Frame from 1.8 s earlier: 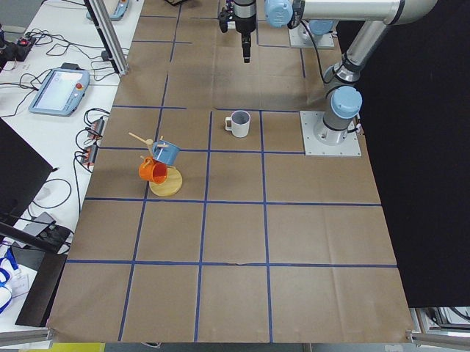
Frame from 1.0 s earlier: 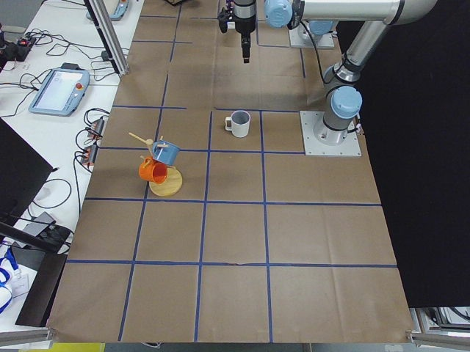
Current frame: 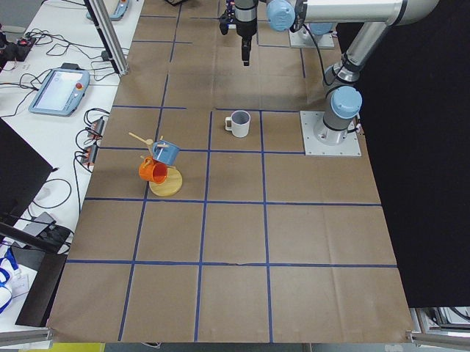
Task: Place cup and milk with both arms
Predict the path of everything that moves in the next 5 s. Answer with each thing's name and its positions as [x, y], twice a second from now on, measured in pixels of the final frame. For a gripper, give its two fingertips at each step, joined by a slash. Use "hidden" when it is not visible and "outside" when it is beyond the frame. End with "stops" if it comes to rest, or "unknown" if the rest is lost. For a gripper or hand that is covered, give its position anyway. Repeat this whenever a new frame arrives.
white mug: [239, 124] [239, 124] [239, 124] [239, 124] [239, 124] [238, 124] [232, 111] [225, 99] [218, 87] [206, 80] [194, 73]
robot's left gripper: [247, 65]/[248, 50] [246, 85]/[248, 70] [243, 121]/[245, 105] [240, 131]/[243, 115] [241, 134]/[243, 119] [243, 133]/[244, 125] [241, 127]/[241, 126] [230, 108]/[230, 107] [219, 90]/[219, 90] [202, 75]/[202, 75] [193, 74]/[193, 73]

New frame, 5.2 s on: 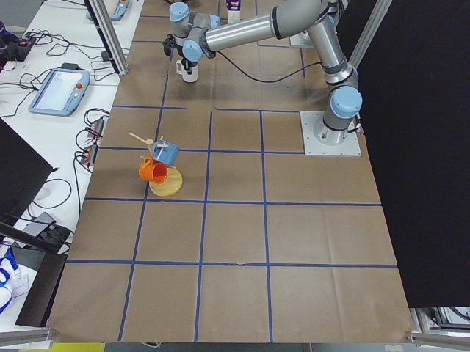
blue and white milk carton: [234, 12] [234, 12] [234, 12] [234, 12] [234, 12] [234, 12] [234, 12] [230, 11] [226, 9] [221, 8] [211, 14]
robot's left gripper: [189, 73]/[189, 73] [187, 75]/[187, 74] [187, 77]/[187, 72] [191, 68]/[191, 55] [219, 48]/[220, 35] [250, 47]/[248, 33] [252, 51]/[249, 36] [253, 50]/[251, 36] [258, 57]/[255, 43] [262, 57]/[259, 42] [261, 56]/[259, 41]
robot's right gripper: outside outside outside outside outside outside [232, 2]/outside [232, 5]/outside [230, 2]/outside outside outside

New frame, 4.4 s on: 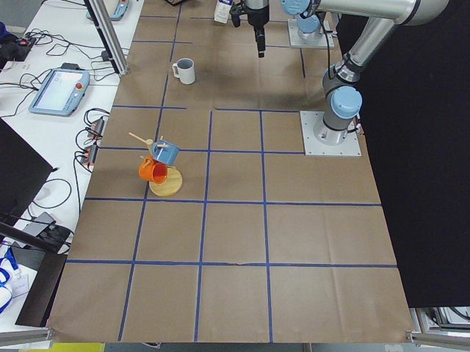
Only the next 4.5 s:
blue and white milk carton: [223, 7] [213, 13] [202, 18] [192, 23] [187, 39] [182, 47] stops
robot's left gripper: [262, 57]/[259, 43] [261, 56]/[259, 41] [261, 55]/[258, 41] [257, 52]/[254, 38] [249, 50]/[248, 35] [246, 44]/[247, 29] stops
robot's right gripper: outside outside outside [191, 17]/[193, 12] [185, 41]/[187, 35] [183, 46]/[186, 39] [183, 39]/[186, 29] [203, 7]/outside outside outside

